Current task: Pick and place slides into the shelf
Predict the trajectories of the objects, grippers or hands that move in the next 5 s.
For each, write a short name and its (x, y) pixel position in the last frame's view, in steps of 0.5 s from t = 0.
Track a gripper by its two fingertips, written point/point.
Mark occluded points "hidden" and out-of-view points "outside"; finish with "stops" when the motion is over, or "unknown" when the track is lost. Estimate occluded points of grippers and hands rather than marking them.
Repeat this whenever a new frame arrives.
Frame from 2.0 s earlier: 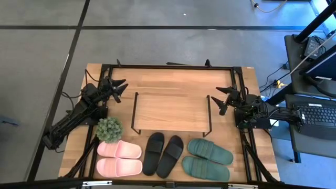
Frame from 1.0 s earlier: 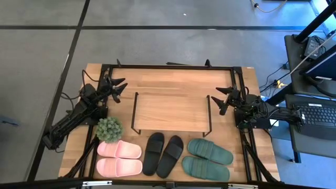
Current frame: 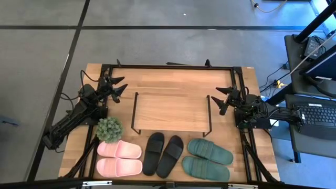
robot's right gripper: (211, 96)/(216, 88) (217, 91)/(222, 82) (212, 89)/(216, 76) (201, 108)/(200, 94) (200, 139)/(199, 125) (199, 161)/(196, 149) (216, 160)/(213, 150) (213, 153)/(210, 145) (209, 150)/(205, 143) stops

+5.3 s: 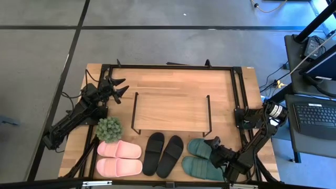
green slide sandal: (210, 151) (210, 151) (210, 151) (209, 150) (209, 150) (208, 154) (200, 151) (190, 117) (190, 109) (193, 108) (194, 109)
robot's right gripper: (207, 148)/(204, 141) (206, 149)/(205, 141) (206, 148)/(205, 141) (206, 146)/(205, 143) (206, 145)/(206, 145) (209, 149)/(209, 148) (200, 141)/(200, 141) (190, 100)/(190, 100) (192, 98)/(192, 98) (195, 97)/(195, 97) (196, 99)/(196, 99)

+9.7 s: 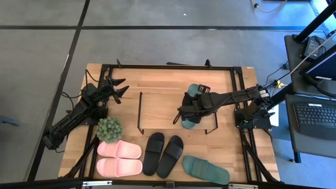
robot's right gripper: (195, 101)/(196, 99) (196, 101)/(196, 101) (195, 105)/(195, 105) (195, 106)/(195, 103) (195, 109)/(195, 100) (193, 114)/(194, 105) (199, 151)/(197, 141) (208, 174)/(205, 164) (210, 169)/(207, 160) (206, 166)/(202, 158) (202, 164)/(199, 158)

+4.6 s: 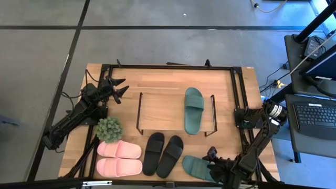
green slide sandal: (206, 170) (204, 170) (202, 170) (201, 169) (198, 167) (184, 144) (171, 109) (172, 95) (170, 90) (168, 86) (170, 87)
robot's left gripper: (126, 80)/(129, 86) (126, 80)/(129, 86) (126, 80)/(129, 86) (126, 80)/(129, 86) (126, 80)/(129, 86) (126, 80)/(129, 86) (126, 80)/(129, 86) (125, 79)/(129, 85) (122, 77)/(122, 84) (131, 70)/(132, 72) (149, 69)/(150, 71)
robot's right gripper: (205, 165)/(202, 158) (202, 164)/(199, 158) (200, 164)/(196, 158) (198, 163)/(196, 159) (197, 159)/(197, 158) (185, 135)/(185, 135) (177, 85)/(177, 84) (179, 79)/(179, 79) (169, 79)/(170, 79) (169, 75)/(169, 75) (170, 75)/(170, 75)

